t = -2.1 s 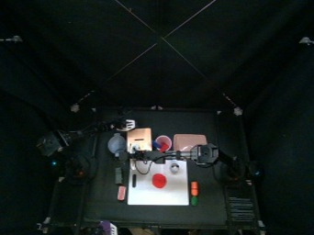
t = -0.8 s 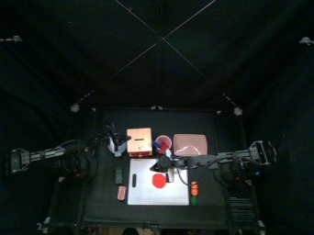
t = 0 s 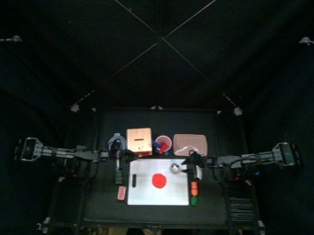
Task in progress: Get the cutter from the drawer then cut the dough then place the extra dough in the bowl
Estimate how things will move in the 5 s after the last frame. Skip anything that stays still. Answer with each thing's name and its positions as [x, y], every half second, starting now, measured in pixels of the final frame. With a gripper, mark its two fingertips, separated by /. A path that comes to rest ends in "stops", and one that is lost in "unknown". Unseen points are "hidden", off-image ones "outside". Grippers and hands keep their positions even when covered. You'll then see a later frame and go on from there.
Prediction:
round metal cutter: [175, 168] [175, 168] [175, 168] [171, 169] [163, 174] [160, 177] stops
robot's left gripper: [138, 153]/[138, 161] [143, 156]/[143, 166] [143, 156]/[143, 166] [143, 156]/[143, 165] [142, 156]/[142, 166] [142, 157]/[142, 166] [142, 157]/[142, 167] [142, 157]/[142, 167] [142, 157]/[142, 167] [143, 168]/[141, 178] [148, 173]/[148, 184]
robot's right gripper: [181, 172]/[181, 162] [178, 170]/[179, 161] [175, 173]/[175, 164] [171, 173]/[171, 167] [163, 180]/[162, 175] [160, 184]/[159, 178] [159, 185]/[159, 179] [160, 187]/[159, 179] [160, 188]/[159, 177] [173, 185]/[172, 175] [167, 188]/[167, 178]

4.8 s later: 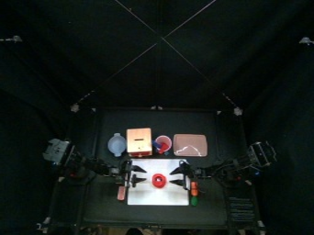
robot's left gripper: [146, 171]/[145, 182] [151, 174]/[150, 185] [152, 175]/[152, 186] [154, 176]/[154, 186] stops
robot's right gripper: [171, 185]/[170, 175] [165, 189]/[164, 179] [163, 189]/[163, 179] [162, 187]/[162, 177] [162, 186]/[162, 178] [161, 185]/[161, 178] [161, 185]/[161, 178] [161, 185]/[161, 178] stops

